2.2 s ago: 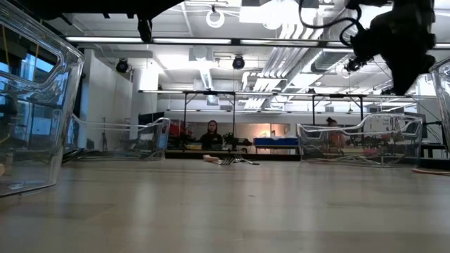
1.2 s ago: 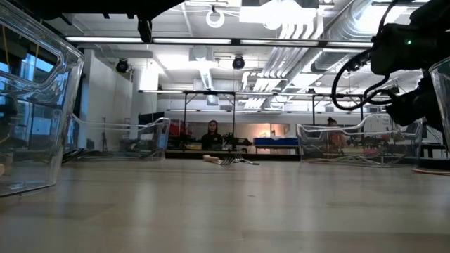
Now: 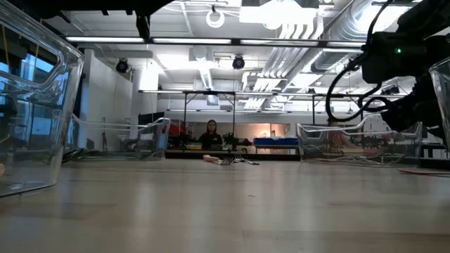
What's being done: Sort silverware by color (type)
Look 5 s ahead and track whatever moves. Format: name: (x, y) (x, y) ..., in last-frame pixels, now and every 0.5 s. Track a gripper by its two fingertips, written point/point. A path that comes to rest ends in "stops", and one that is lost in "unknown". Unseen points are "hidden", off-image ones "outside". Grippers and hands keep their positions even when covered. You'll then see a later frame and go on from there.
shiny metal fork: (435, 174) (333, 137) (261, 80) (227, 16) (223, 5) (241, 17) (262, 32) (283, 48) (287, 56) (339, 104) (347, 136)
robot's right gripper: outside (342, 142)/(342, 142) (252, 74)/(252, 74) outside outside outside outside (277, 37)/(277, 37) (281, 48)/(281, 48) (337, 103)/(337, 103) (350, 141)/(350, 141)

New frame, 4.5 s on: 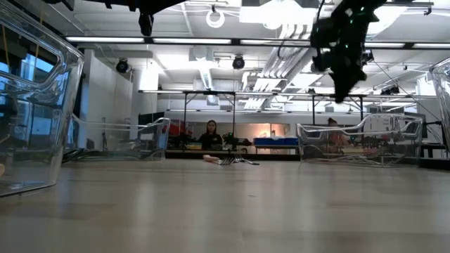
shiny metal fork: (339, 104) (347, 136) (350, 149) (351, 154) (354, 160) stops
robot's left gripper: outside outside outside outside outside outside outside outside outside outside (187, 11)/(187, 8)
robot's right gripper: (337, 103)/(337, 103) (350, 141)/(350, 141) (347, 149)/(347, 149) (345, 149)/(349, 149) (347, 140)/(352, 140) (302, 60)/(305, 68) outside/(269, 7) (268, 4)/(268, 18) outside/(267, 7) (267, 3)/(267, 3) (267, 3)/(267, 3)

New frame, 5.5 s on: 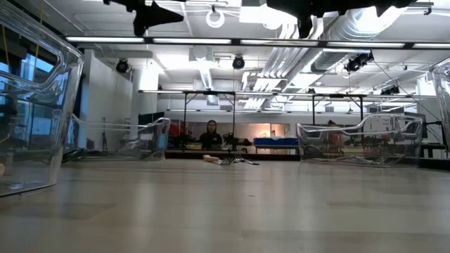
black metal spoon: (59, 159) (59, 159) (59, 159) (59, 159) (59, 159) (59, 159) (93, 133) (136, 101) (176, 67) (201, 28) (205, 19)
robot's left gripper: (184, 19)/(187, 2) (94, 89)/(106, 81) (38, 139)/(54, 138) (25, 153)/(40, 157) (32, 159)/(46, 161) (22, 158)/(34, 162) (27, 167)/(35, 168) (43, 162)/(44, 162) (198, 50)/(198, 50) outside outside
robot's right gripper: (267, 3)/(267, 3) (268, 6)/(268, 6) (268, 9)/(268, 9) (268, 12)/(268, 12) (268, 11)/(268, 11) (268, 10)/(268, 10) (268, 12)/(268, 12) (269, 12)/(269, 12) (269, 12)/(269, 12) outside outside

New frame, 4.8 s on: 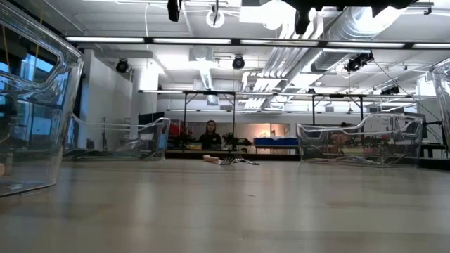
black metal spoon: (217, 5) (188, 40) (139, 84) (118, 117) (118, 132) (118, 142) (118, 152) stops
robot's left gripper: outside (210, 15)/(210, 15) (137, 84)/(137, 84) (117, 117)/(117, 117) (117, 133)/(117, 133) (112, 135)/(114, 136) (120, 116)/(126, 118) (171, 51)/(176, 44) (186, 28)/(188, 16) (187, 28)/(189, 16) (199, 68)/(207, 62)

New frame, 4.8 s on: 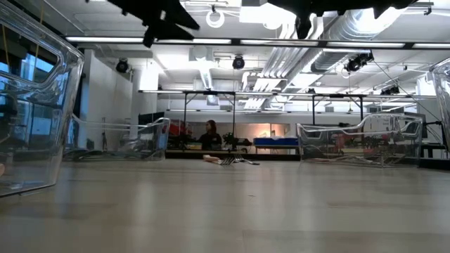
robot's left gripper: (193, 39)/(198, 29) (207, 113)/(217, 109) (210, 145)/(221, 142) (217, 154)/(228, 151) (209, 160)/(221, 158) (217, 133)/(225, 131) (219, 146)/(226, 144) (224, 148)/(227, 147) (223, 153)/(223, 153) (220, 162)/(220, 162) (224, 149)/(224, 149)
robot's right gripper: outside outside (267, 5)/(267, 5) (268, 8)/(268, 8) stops

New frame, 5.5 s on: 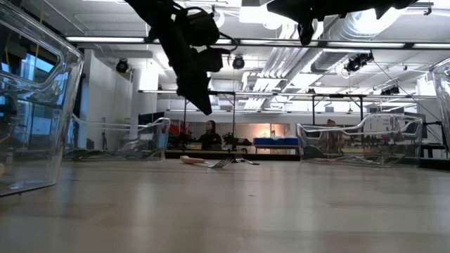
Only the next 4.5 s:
wooden-handled fork: (204, 163) (204, 163) (204, 163) (204, 134) (204, 84) (204, 35) (192, 15) (186, 4) hidden hidden
robot's left gripper: (209, 114)/(210, 113) (215, 135)/(207, 137) (211, 162)/(200, 166) (206, 166)/(205, 166) (215, 135)/(215, 135) (217, 23)/(217, 23) outside outside outside outside
robot's right gripper: (268, 8)/(268, 9) (268, 10)/(268, 10) (268, 10)/(268, 10) (268, 10)/(268, 10) outside outside outside outside outside outside

